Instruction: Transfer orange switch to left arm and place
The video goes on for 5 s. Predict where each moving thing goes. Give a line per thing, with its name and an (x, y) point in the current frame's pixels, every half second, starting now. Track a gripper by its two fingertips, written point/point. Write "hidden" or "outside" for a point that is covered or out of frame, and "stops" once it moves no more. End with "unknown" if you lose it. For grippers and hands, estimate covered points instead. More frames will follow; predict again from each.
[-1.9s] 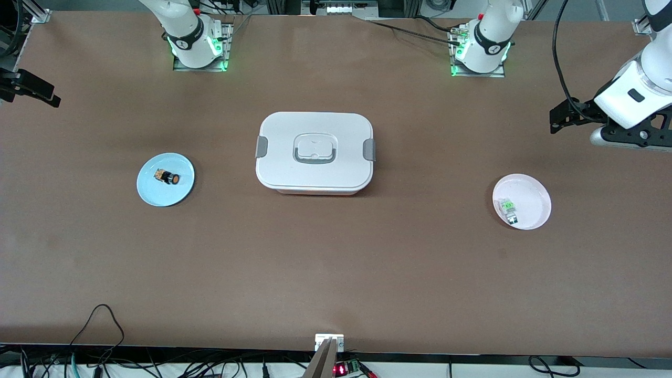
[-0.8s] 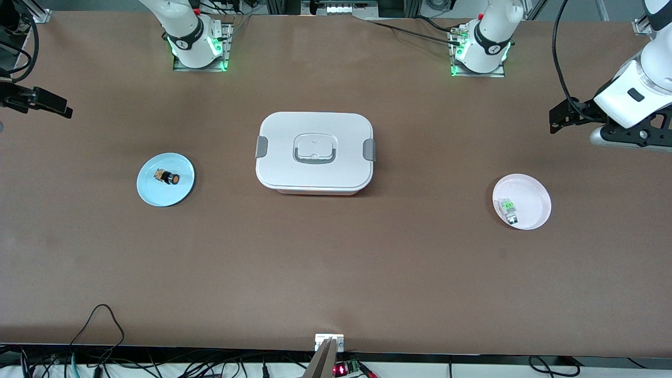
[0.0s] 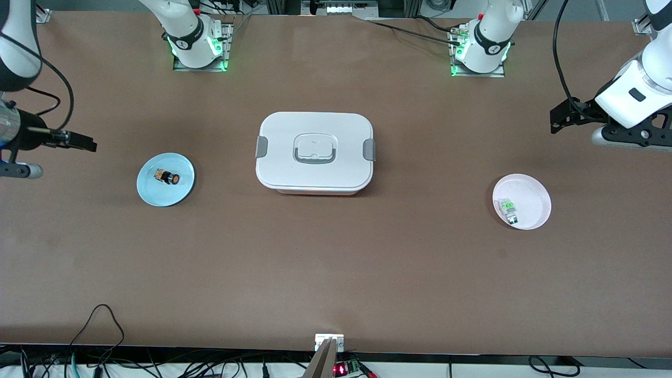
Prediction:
robot's right gripper: (58, 144)/(94, 148) (96, 166)/(129, 167) (124, 170)/(154, 171) (137, 171)/(165, 175) (144, 175)/(171, 178) (147, 176)/(173, 180) (152, 176)/(177, 179) (153, 176)/(177, 179) (153, 176)/(178, 179) (157, 176)/(181, 179) (160, 177)/(179, 179)

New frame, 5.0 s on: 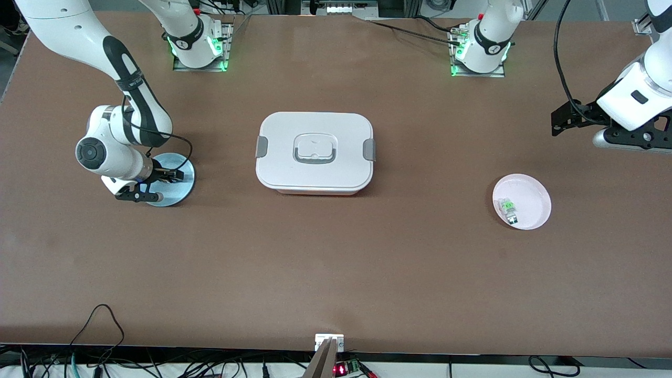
orange and black switch: (167, 176) (161, 177) (133, 180) (136, 189) (156, 193) (188, 193) (230, 178) (261, 176) (285, 174) (294, 172) (302, 170)
robot's left gripper: (555, 132)/(598, 136) (555, 132)/(599, 136) (555, 132)/(599, 136) (551, 132)/(594, 136) (549, 132)/(592, 136) (526, 120)/(564, 126) (491, 106)/(521, 116) (444, 110)/(462, 121) (417, 135)/(422, 153) (371, 166)/(375, 186) (329, 174)/(336, 191)
robot's right gripper: (160, 177)/(179, 179) (155, 180)/(176, 180) (125, 187)/(148, 183) (121, 201)/(144, 187) (151, 208)/(168, 185) (188, 210)/(200, 181) (236, 194)/(243, 163) (266, 191)/(272, 161) (294, 190)/(299, 162) (309, 185)/(315, 156) (312, 183)/(318, 154)

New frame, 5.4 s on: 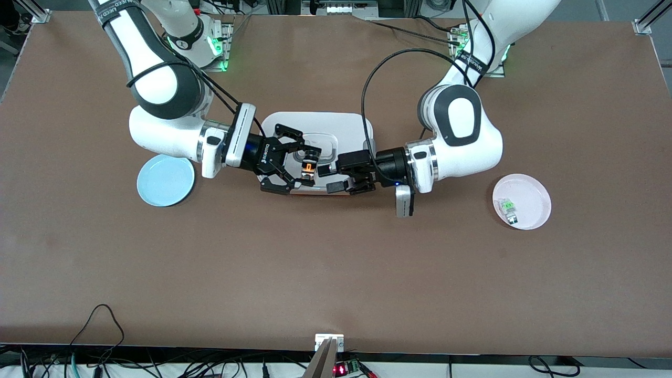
orange and black switch: (309, 168) (317, 167) (317, 168) (324, 173) (335, 180) (358, 186) (395, 190) (451, 194) (499, 201) hidden hidden
robot's left gripper: (320, 173)/(328, 188) (310, 170)/(315, 181) (309, 173)/(313, 180) (310, 173)/(313, 180) (319, 181)/(323, 189) (351, 189)/(358, 199) (386, 186)/(394, 198) (442, 187)/(448, 200) (499, 197)/(503, 210) (526, 192)/(528, 205) (523, 195)/(525, 207)
robot's right gripper: (315, 182)/(320, 153) (323, 179)/(329, 150) (324, 179)/(330, 150) (320, 184)/(329, 146) (305, 194)/(317, 157) (278, 212)/(292, 176) (249, 215)/(263, 184) (204, 218)/(226, 193) (169, 208)/(199, 192) (111, 170)/(150, 166) (37, 161)/(77, 167)

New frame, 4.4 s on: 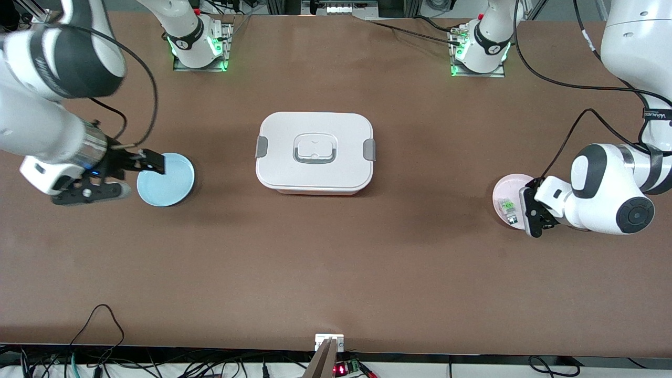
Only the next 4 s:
robot's left gripper: (521, 194)/(524, 206) (526, 194)/(528, 206) (520, 198)/(522, 210) (519, 197)/(521, 208) (519, 190)/(524, 212) (529, 180)/(535, 207) (555, 153)/(571, 180) (555, 121)/(588, 139) (557, 148)/(602, 150)
robot's right gripper: (125, 176)/(162, 171) (52, 163)/(92, 167) (20, 155)/(60, 162) (25, 148)/(65, 153) (26, 148)/(67, 153) (7, 138)/(49, 143) (14, 121)/(55, 126) (16, 113)/(57, 118) (16, 113)/(58, 118)

